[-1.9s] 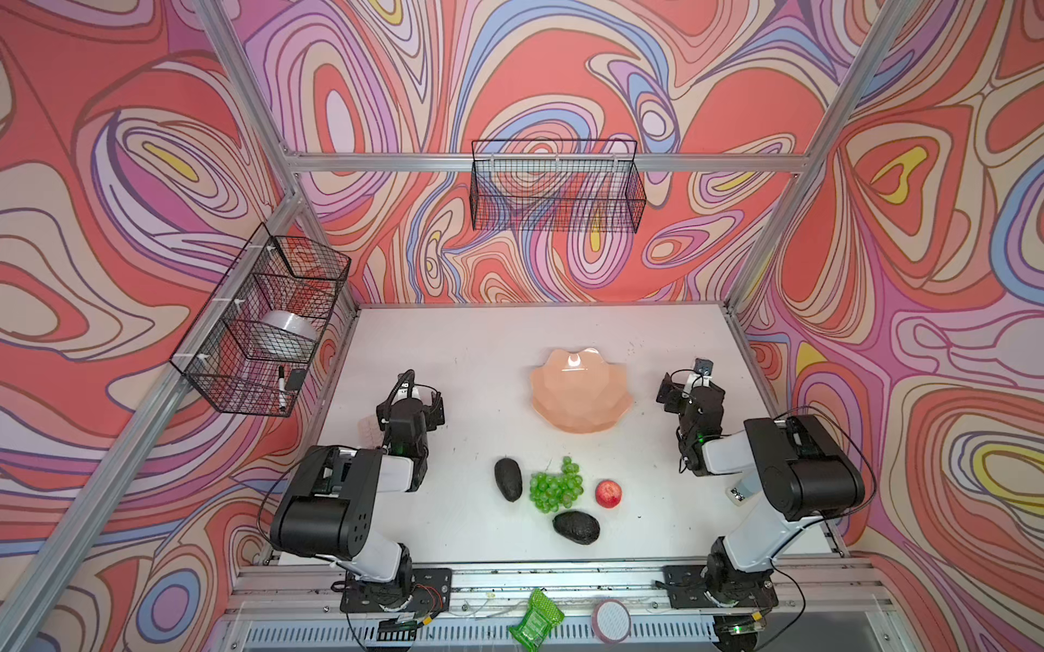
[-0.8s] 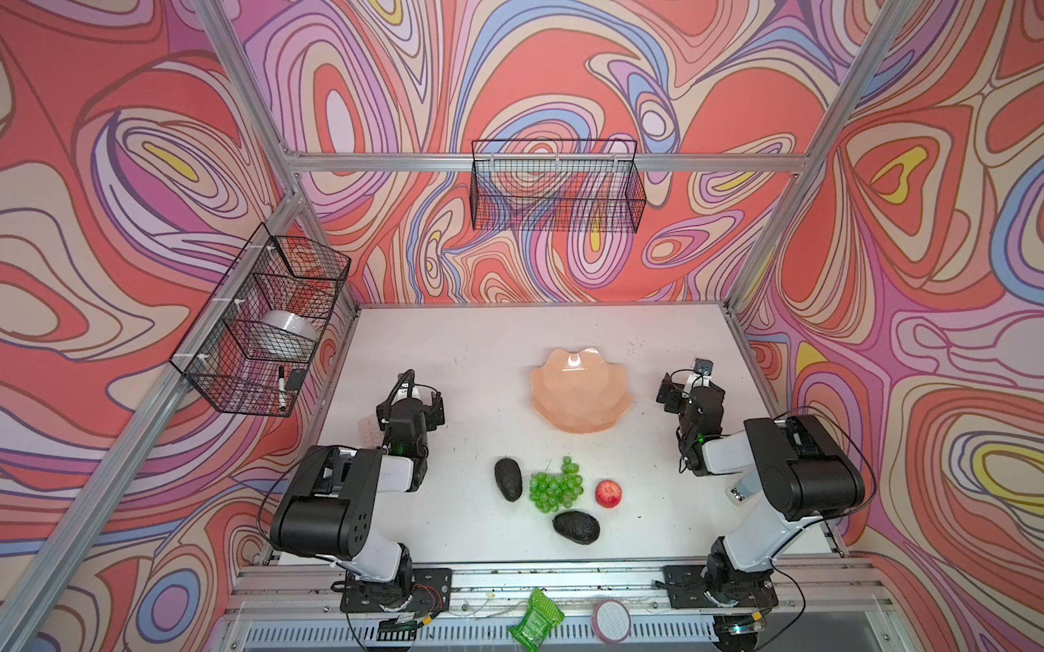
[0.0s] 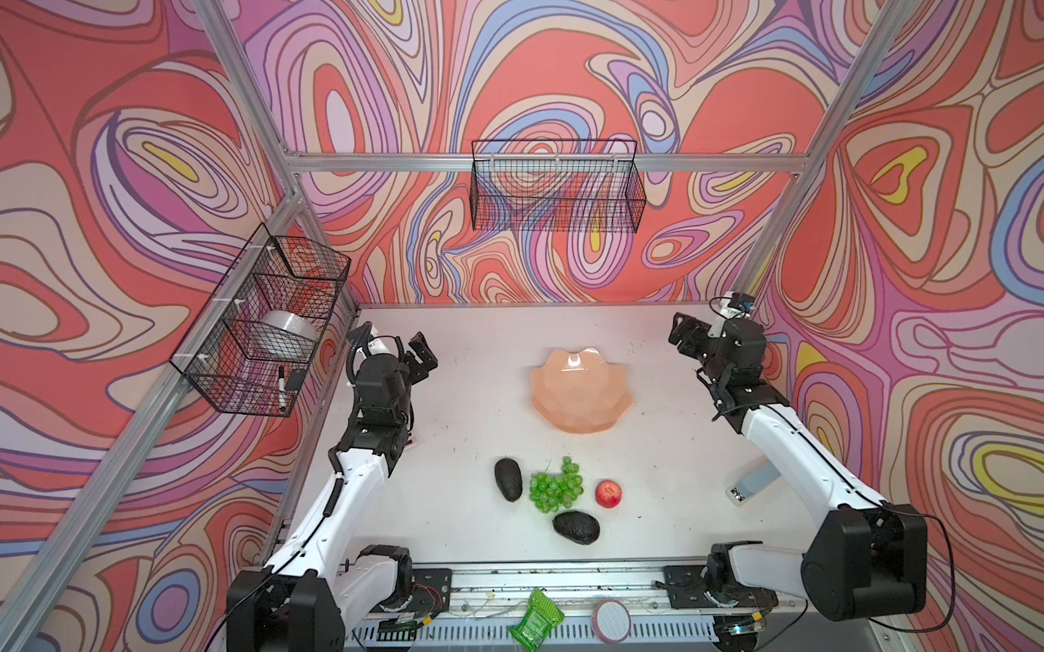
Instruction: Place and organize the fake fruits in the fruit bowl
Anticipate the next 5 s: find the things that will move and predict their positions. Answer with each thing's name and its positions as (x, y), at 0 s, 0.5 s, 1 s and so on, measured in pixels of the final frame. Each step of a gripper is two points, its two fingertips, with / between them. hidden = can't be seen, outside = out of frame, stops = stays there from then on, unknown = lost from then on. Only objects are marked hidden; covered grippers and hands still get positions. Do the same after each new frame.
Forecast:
red apple: (608, 492) (608, 492) (608, 492) hidden hidden hidden hidden hidden hidden (573, 388) (573, 388)
robot's left gripper: (384, 354)/(421, 335) (403, 381)/(437, 363) (404, 388)/(438, 369) (404, 391)/(438, 372) (403, 395)/(438, 375) (401, 401)/(436, 381) (399, 405)/(435, 384) (400, 405)/(435, 385) (411, 420)/(443, 401) (458, 462)/(492, 451) (481, 473)/(516, 468)
robot's right gripper: (676, 315)/(708, 327) (615, 429)/(649, 435) (598, 484)/(633, 490) (597, 490)/(618, 495) (605, 435)/(626, 438) (577, 383)/(595, 383) (565, 386)/(581, 385) (563, 391)/(579, 390) (560, 386)/(589, 385) (579, 341)/(616, 345) (588, 359)/(626, 363)

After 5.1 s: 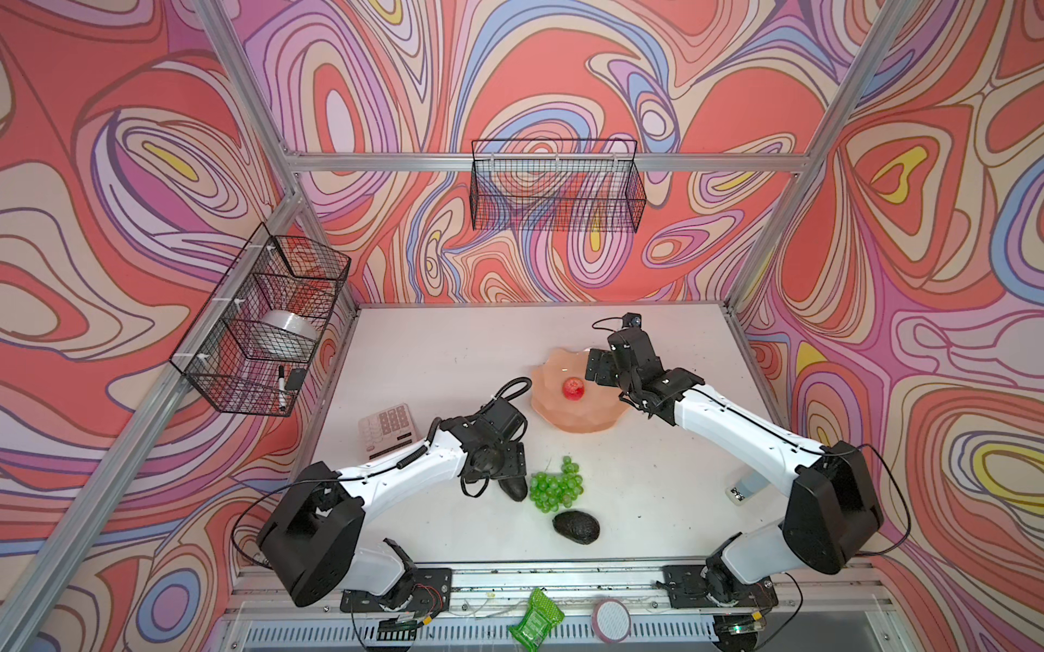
dark avocado: (511, 481) (511, 481) (516, 465) (550, 410) (586, 389) (596, 392) (592, 396) stops
robot's left gripper: (486, 471)/(520, 466) (491, 476)/(523, 472) (502, 468)/(520, 467) (545, 392)/(565, 393) (580, 382)/(599, 385) (588, 390)/(606, 394) (584, 391)/(605, 396) (583, 386)/(607, 391) (531, 345)/(566, 346) (466, 355)/(506, 347) (454, 362)/(496, 354)
robot's right gripper: (590, 358)/(627, 362) (593, 358)/(631, 363) (594, 356)/(631, 362) (616, 369)/(653, 381) (646, 402)/(681, 421) (644, 405)/(679, 423) (643, 406)/(678, 425) (639, 403)/(674, 419) (591, 445)/(623, 441) (564, 528)/(592, 503) (560, 532)/(587, 508)

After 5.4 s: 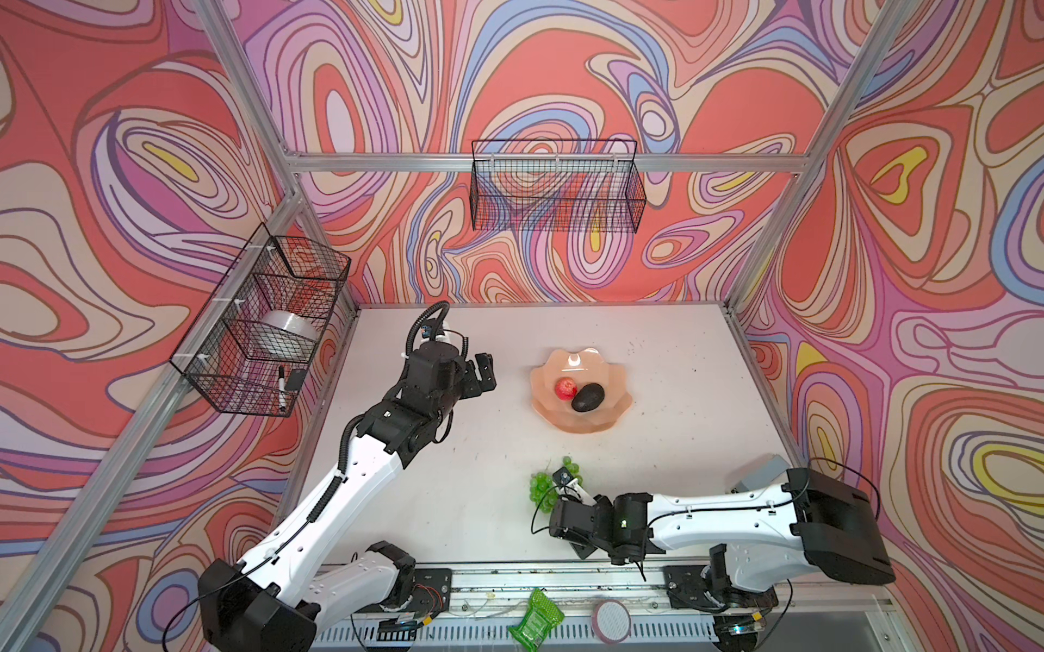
dark avocado: hidden hidden (576, 389) (556, 394) stops
robot's left gripper: (447, 367)/(490, 358) (439, 369)/(483, 360) (423, 383)/(468, 373) (412, 389)/(458, 378) (413, 390)/(459, 378) (414, 391)/(459, 379) (413, 391)/(458, 379) (413, 398)/(458, 386) stops
robot's right gripper: (568, 528)/(587, 513) (616, 455)/(639, 453) (566, 383)/(586, 379) (547, 394)/(564, 387) (545, 396)/(563, 390) (544, 396)/(564, 389) (550, 384)/(570, 378) (552, 448)/(570, 444) (538, 464)/(554, 462) (542, 464)/(550, 463) (542, 459)/(542, 459)

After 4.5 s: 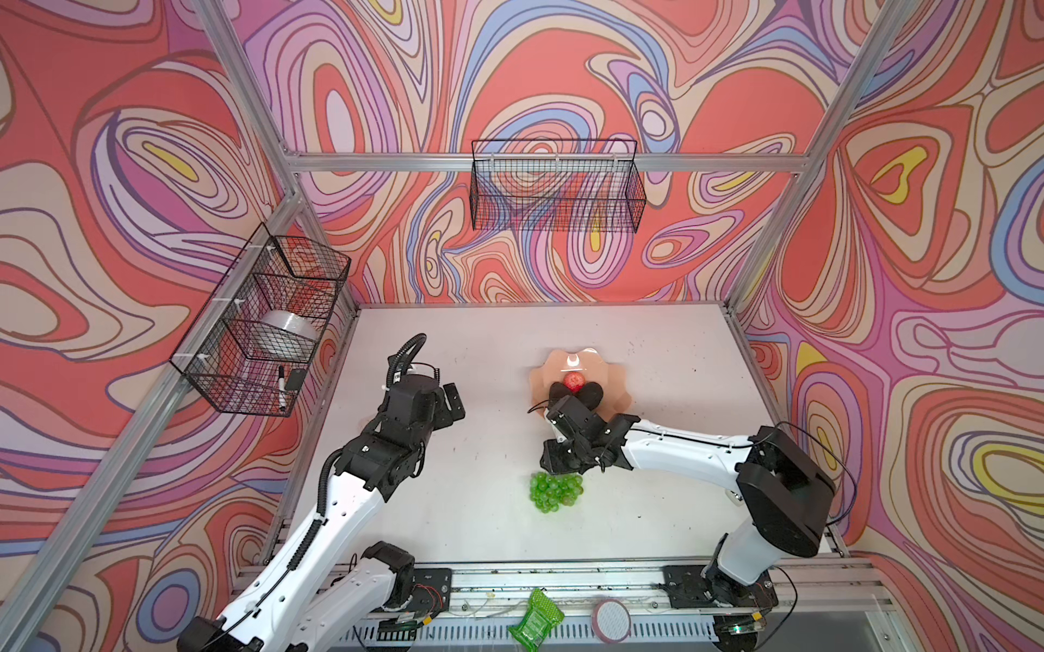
green grape bunch: (556, 486) (556, 486) (556, 482) (556, 479) (556, 479) (556, 479) (556, 479) (556, 479) (555, 479) (555, 478) (551, 454)
robot's right gripper: (542, 464)/(550, 463) (542, 459)/(542, 459) (535, 440)/(535, 440) (537, 422)/(537, 422) (561, 463)/(572, 462) (555, 464)/(562, 464) (556, 468)/(564, 468) (543, 465)/(564, 460) (528, 479)/(551, 468) (536, 470)/(544, 467) (532, 454)/(537, 452)

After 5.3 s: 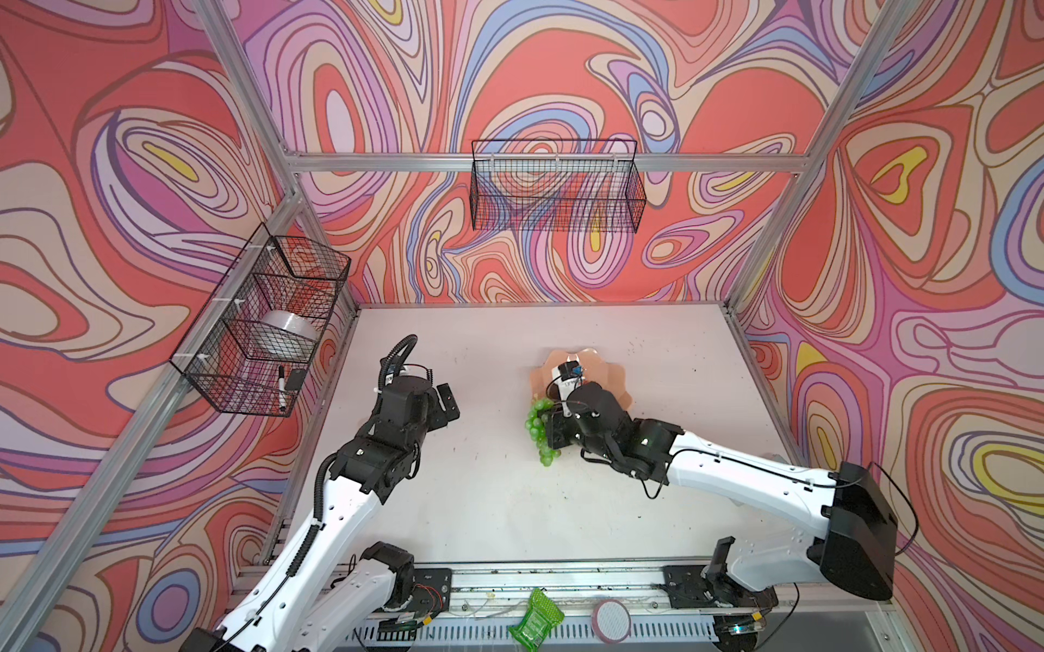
green grape bunch: (546, 429) (573, 399) stops
robot's left gripper: (403, 404)/(447, 389) (402, 404)/(446, 389) (402, 404)/(446, 389) (401, 404)/(444, 389) (401, 404)/(445, 389) (419, 401)/(461, 389) (426, 394)/(467, 384) (428, 394)/(468, 384) (410, 393)/(453, 387) (382, 414)/(424, 407) (389, 409)/(429, 403)
robot's right gripper: (539, 413)/(543, 412) (581, 374)/(584, 375) (568, 379)/(576, 380) (558, 373)/(577, 375) (554, 373)/(580, 376) (555, 368)/(578, 371) (555, 355)/(573, 357) (559, 353)/(572, 355) (639, 317)/(668, 323) (669, 379)/(706, 388) (669, 381)/(706, 388)

